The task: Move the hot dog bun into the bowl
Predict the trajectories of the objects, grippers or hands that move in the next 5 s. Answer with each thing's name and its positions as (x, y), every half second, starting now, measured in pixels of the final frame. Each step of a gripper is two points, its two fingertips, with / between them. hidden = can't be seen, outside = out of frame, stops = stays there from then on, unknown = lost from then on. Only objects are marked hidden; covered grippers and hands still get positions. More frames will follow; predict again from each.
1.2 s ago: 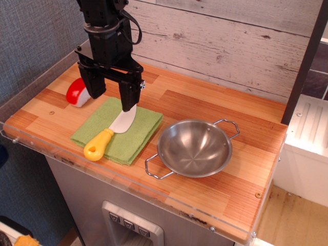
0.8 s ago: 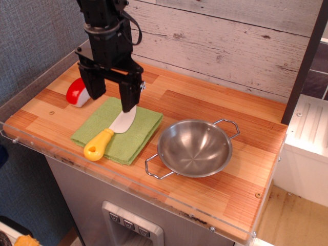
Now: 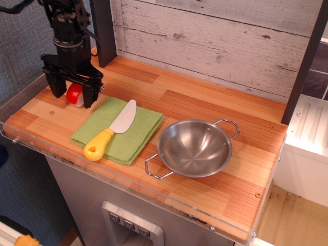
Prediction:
red and white toy bun: (80, 91) (81, 83) (81, 75) (149, 100) (217, 126) (215, 135) (203, 145) (197, 147) stops
black robot gripper: (59, 96)/(88, 107) (64, 90)/(89, 98) (68, 84)/(91, 89) (135, 108)/(159, 117) (201, 132)/(228, 146) (197, 133)/(227, 148) (187, 127)/(224, 146) (159, 105)/(200, 120) (147, 98)/(188, 112) stops

